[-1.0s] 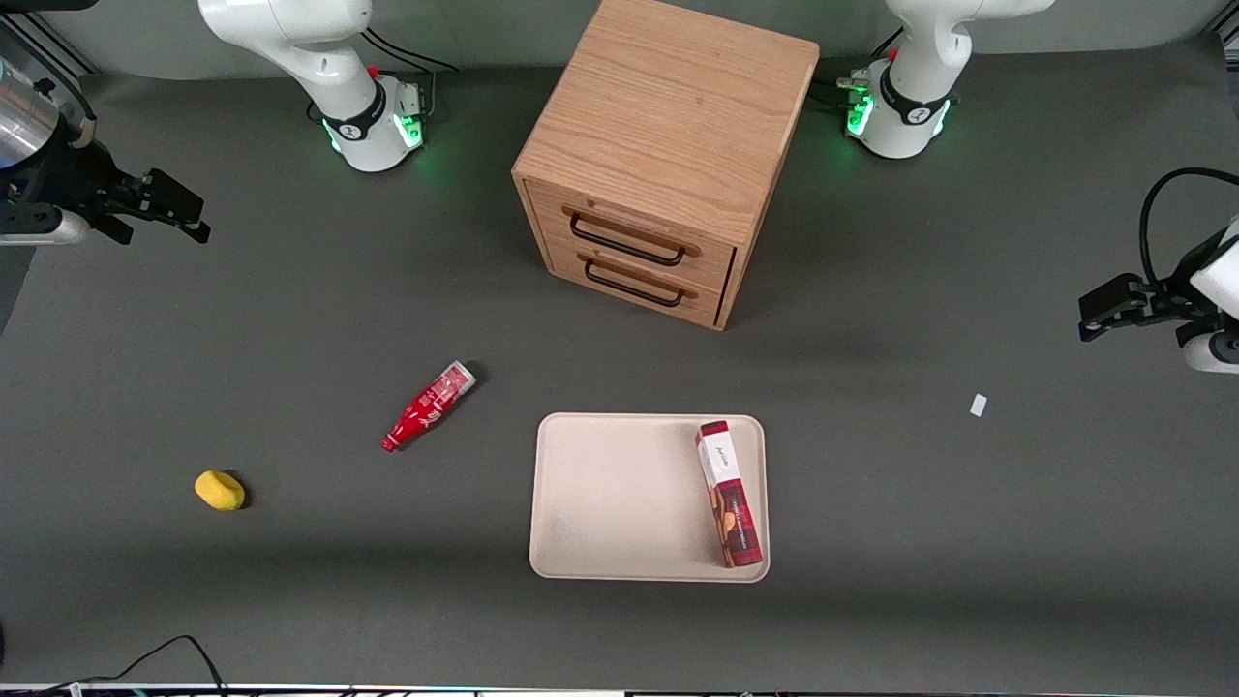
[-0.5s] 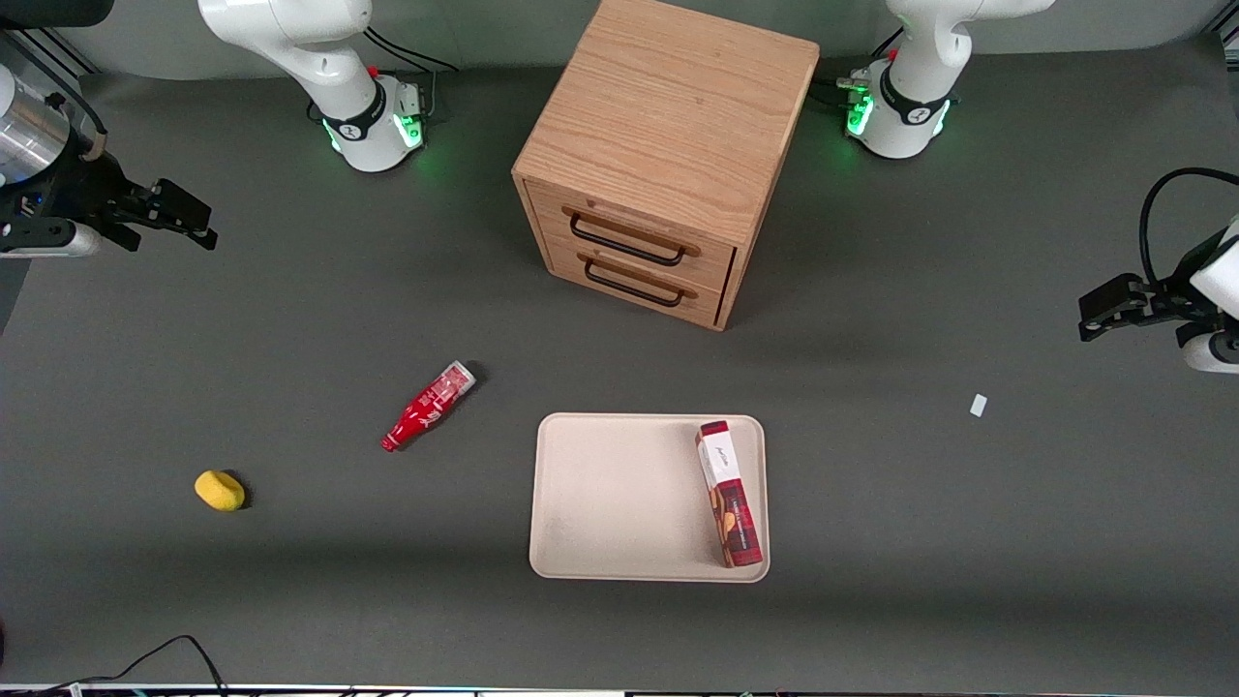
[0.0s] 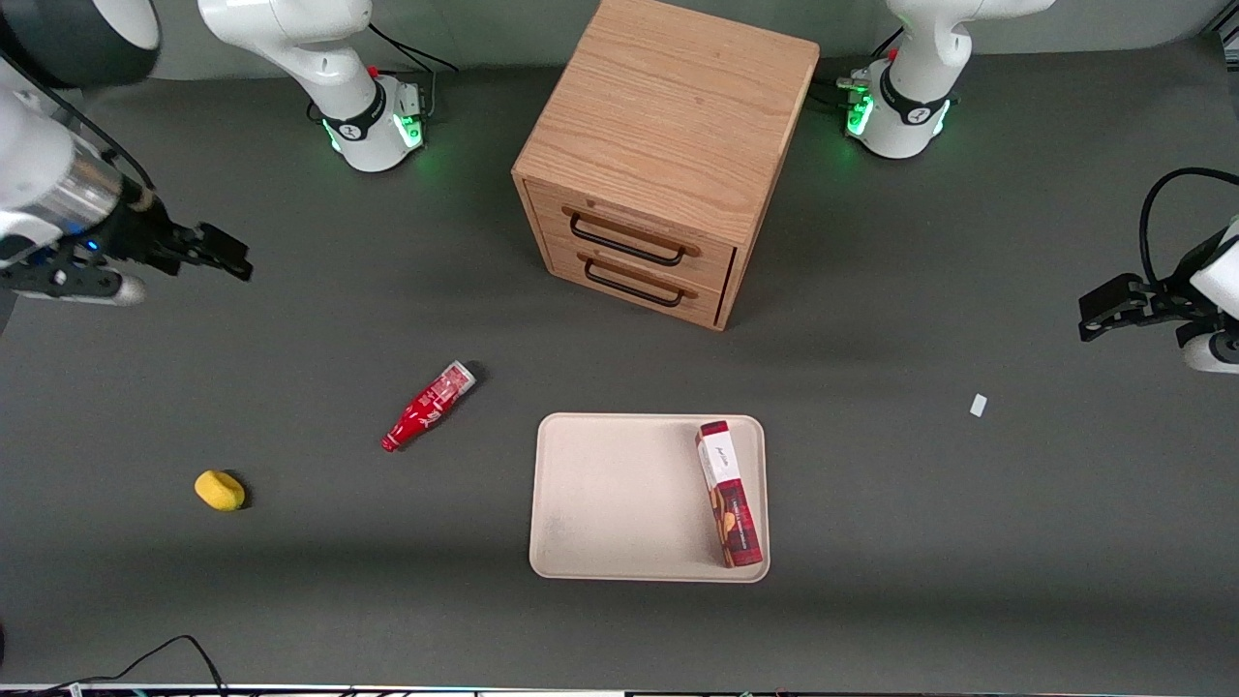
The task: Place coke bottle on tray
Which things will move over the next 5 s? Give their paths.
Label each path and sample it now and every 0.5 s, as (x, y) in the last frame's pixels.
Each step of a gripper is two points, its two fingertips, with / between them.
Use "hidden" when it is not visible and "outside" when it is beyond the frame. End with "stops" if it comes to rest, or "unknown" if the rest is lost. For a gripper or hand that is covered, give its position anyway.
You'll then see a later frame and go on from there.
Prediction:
red coke bottle: (430, 405) (430, 405) (430, 405) (431, 407) (434, 410) (422, 420) (394, 443) (505, 485) (554, 503) (561, 498) (566, 498)
gripper: (184, 270)/(249, 276) (319, 341)/(371, 366) (390, 378)/(428, 410) (418, 392)/(450, 424) (428, 401)/(447, 419) (413, 410)/(435, 429) (377, 433)/(410, 446) (490, 477)/(528, 474) (540, 498)/(572, 493) (548, 494)/(577, 490) (541, 506)/(583, 500)

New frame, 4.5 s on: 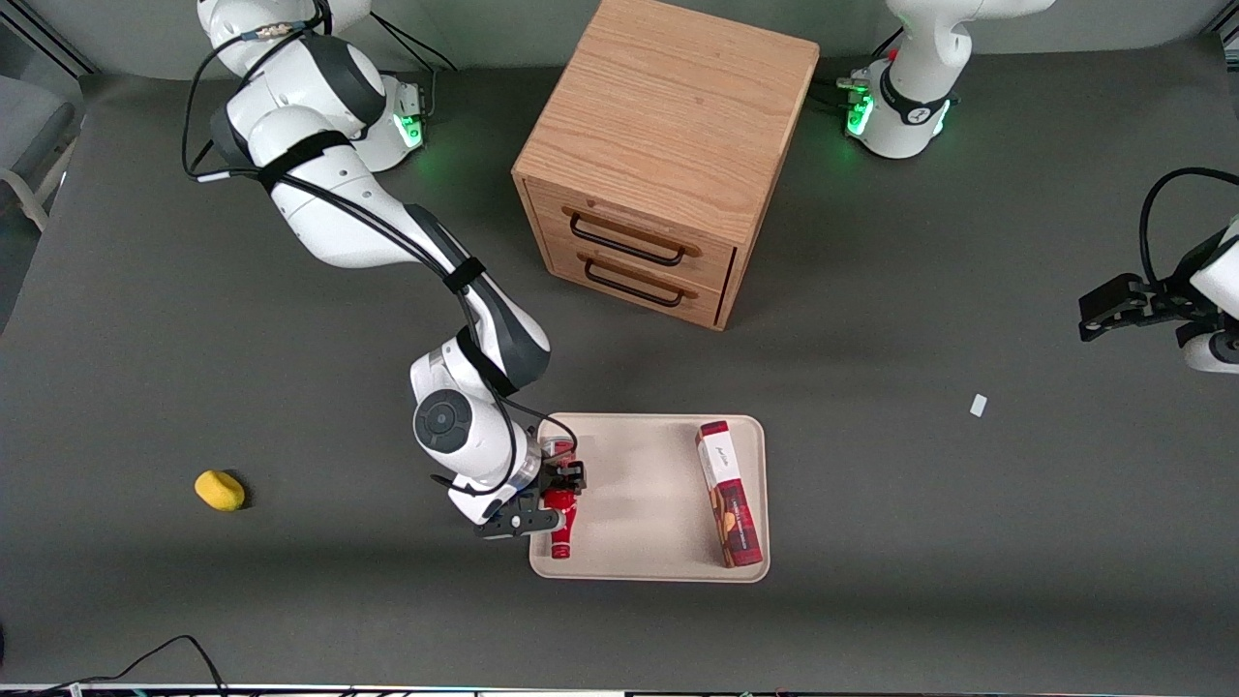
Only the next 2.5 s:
gripper: (548, 494)/(577, 490) (541, 506)/(584, 501) (521, 510)/(571, 504) (457, 490)/(514, 486) (277, 435)/(340, 439) (159, 333)/(225, 338)

